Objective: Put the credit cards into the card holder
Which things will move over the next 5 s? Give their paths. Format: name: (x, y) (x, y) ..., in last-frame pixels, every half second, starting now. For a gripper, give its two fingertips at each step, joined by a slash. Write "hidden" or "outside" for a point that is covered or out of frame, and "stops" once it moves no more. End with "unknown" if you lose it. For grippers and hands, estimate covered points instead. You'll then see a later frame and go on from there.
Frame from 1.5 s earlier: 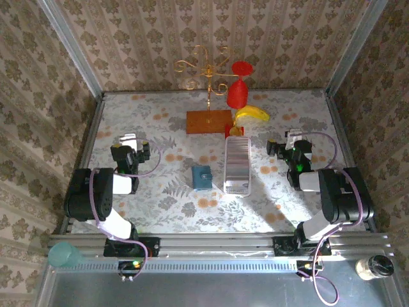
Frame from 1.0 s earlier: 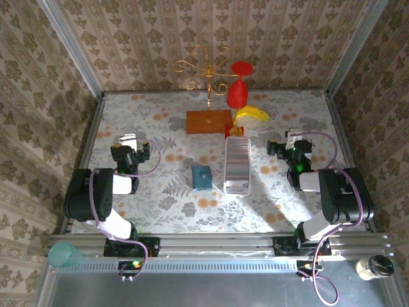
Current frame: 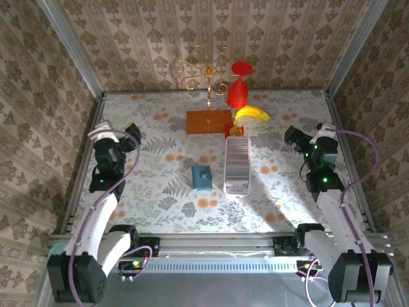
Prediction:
blue card holder: (202, 178) (202, 178) (202, 178) (202, 178) (202, 178) (201, 174) (200, 171) (189, 163) (188, 165) stops
robot's left gripper: (109, 135)/(131, 125) (157, 169)/(172, 161) (173, 183)/(183, 177) (178, 182)/(186, 177) (186, 185)/(193, 180) (195, 184)/(199, 181) (197, 177)/(197, 177) (182, 170)/(182, 170) stops
robot's right gripper: (292, 128)/(313, 136) (250, 149)/(260, 150) (208, 167)/(208, 167) (207, 167)/(207, 167) (211, 172)/(211, 172) (213, 172)/(213, 172) (213, 171)/(214, 171) (192, 166)/(201, 166) (187, 166)/(196, 166) (192, 166)/(195, 166) (193, 165)/(193, 165)

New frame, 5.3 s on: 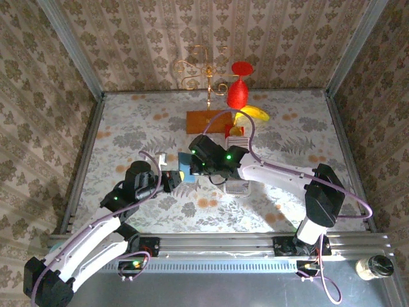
blue card holder: (187, 168) (188, 178) (189, 188) (188, 193) (185, 191) (184, 189) (187, 189) (189, 192) stops
robot's left gripper: (182, 173)/(182, 173) (181, 177)/(181, 177) (177, 198)/(182, 196) (171, 192)/(183, 188) (173, 188)/(183, 183) (175, 188)/(183, 184) (177, 189)/(179, 188) (175, 195)/(175, 195) (172, 196)/(175, 194) (173, 196)/(174, 195) (172, 197)/(173, 197)
robot's right gripper: (195, 166)/(195, 166) (203, 168)/(203, 168) (204, 187)/(204, 187) (194, 183)/(194, 183) (193, 182)/(193, 182) (193, 181)/(193, 181) (202, 182)/(202, 182) (213, 184)/(219, 184) (197, 187)/(206, 186) (195, 198)/(202, 197) (194, 200)/(202, 199)

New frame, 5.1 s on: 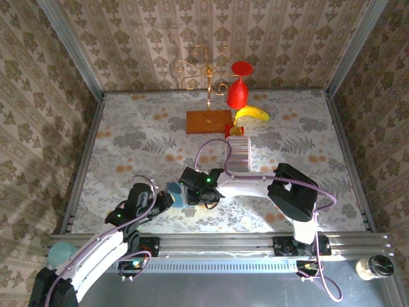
blue card holder: (187, 194) (187, 194) (191, 195) (192, 195) (192, 195) (192, 195) (192, 195) (192, 195) (193, 195) (195, 194) (202, 192)
robot's left gripper: (172, 198)/(173, 198) (174, 198)/(174, 198) (178, 199)/(178, 199) (178, 199)/(178, 199) (178, 199)/(178, 199) (178, 199)/(179, 199) (178, 199)/(179, 199) (178, 199)/(179, 199) (178, 199)/(178, 199) (175, 200)/(181, 197) (174, 201)/(178, 199)
robot's right gripper: (193, 200)/(203, 199) (187, 197)/(196, 198) (184, 196)/(193, 198) (181, 193)/(189, 195) (194, 190)/(203, 193) (187, 187)/(197, 190) (186, 187)/(197, 189) (185, 190)/(192, 190) (190, 188)/(190, 188) (199, 189)/(199, 189) (202, 188)/(202, 188)

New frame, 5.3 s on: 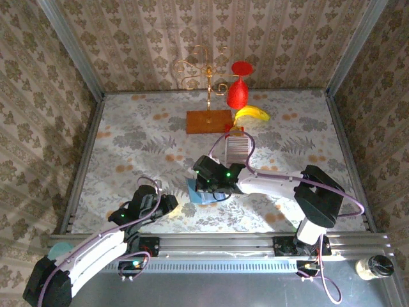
blue card holder: (206, 191) (196, 193) (190, 195) (189, 196) (189, 196) (189, 196) (193, 193) stops
robot's left gripper: (174, 201)/(177, 200) (176, 200)/(176, 200) (168, 202)/(170, 201) (157, 200)/(161, 198) (162, 197)/(164, 196) (164, 197)/(166, 195) (161, 193)/(164, 191) (167, 190)/(170, 189) (174, 187)/(175, 186) (178, 188)/(178, 188) (183, 189)/(183, 189)
robot's right gripper: (201, 185)/(202, 185) (193, 188)/(193, 188) (180, 193)/(183, 194) (170, 193)/(177, 194) (181, 192)/(182, 192) (191, 194)/(191, 194) (197, 192)/(199, 192) (199, 191)/(202, 191) (196, 194)/(196, 194) stops

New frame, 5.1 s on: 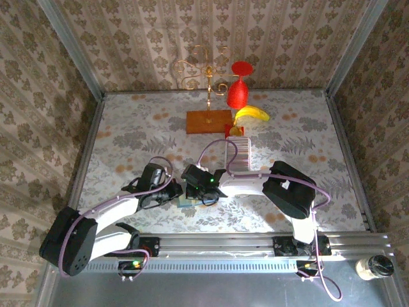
pale credit card: hidden (237, 178) (237, 178) hidden hidden hidden hidden hidden hidden (224, 167) (214, 180)
robot's right gripper: (193, 194)/(193, 194) (189, 175)/(197, 175) (225, 174)/(232, 154) (243, 185)/(240, 167) (238, 185)/(235, 166) (236, 185)/(233, 167) (237, 182)/(235, 173) (238, 181)/(237, 177) (239, 180)/(239, 180) (232, 172)/(232, 172) (212, 172)/(212, 172)

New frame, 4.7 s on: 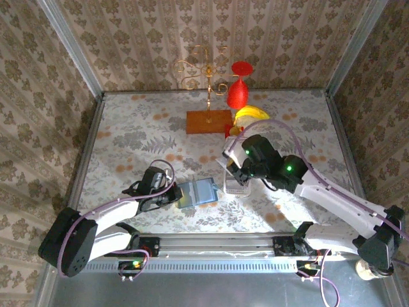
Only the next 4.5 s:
pale credit card: (224, 167) (208, 188) (226, 177) hidden hidden hidden hidden hidden hidden hidden
robot's right gripper: (229, 166)/(229, 166) (207, 180)/(207, 180) (231, 177)/(231, 177) (238, 186)/(238, 186) (236, 184)/(236, 184) (236, 182)/(236, 182) (238, 184)/(238, 184) (237, 184)/(237, 172) (236, 185)/(235, 167) (236, 183)/(235, 172)

